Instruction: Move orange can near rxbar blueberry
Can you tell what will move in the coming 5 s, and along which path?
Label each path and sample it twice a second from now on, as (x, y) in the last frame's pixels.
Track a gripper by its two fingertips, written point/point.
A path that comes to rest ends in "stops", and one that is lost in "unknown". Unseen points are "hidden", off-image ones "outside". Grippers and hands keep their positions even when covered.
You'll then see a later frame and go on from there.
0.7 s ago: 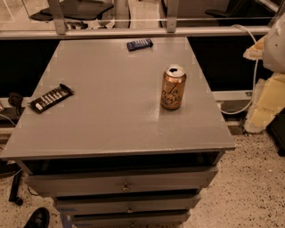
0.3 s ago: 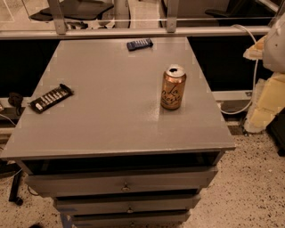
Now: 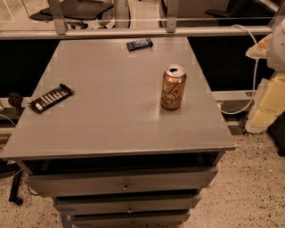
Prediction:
orange soda can: (173, 87) (173, 87) (173, 87) (173, 87) (173, 87) (173, 84) (174, 81) (174, 68) (173, 63) (168, 60) (152, 56)
robot gripper with yellow fingers: (250, 129)/(247, 53) (224, 131)/(227, 66) (201, 122)/(210, 67) (180, 109)/(194, 61) (168, 102)/(186, 61) (168, 93)/(180, 64) (167, 83)/(175, 67) (167, 69)/(175, 52) (165, 65)/(174, 47) (161, 63)/(169, 45) (144, 57)/(153, 42)

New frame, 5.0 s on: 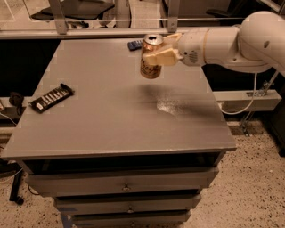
orange soda can: (152, 56) (127, 57) (116, 53) (117, 45) (130, 41) (140, 40) (145, 40) (148, 39) stops
robot gripper with yellow fingers: (144, 57)/(153, 42) (120, 58)/(129, 43) (108, 54)/(117, 40) (109, 47)/(117, 33) (123, 42)/(131, 28) (134, 41)/(141, 28) (138, 41)/(145, 27) (141, 39)/(149, 26) (143, 38)/(151, 25) (141, 44)/(157, 21) (151, 44)/(170, 19)

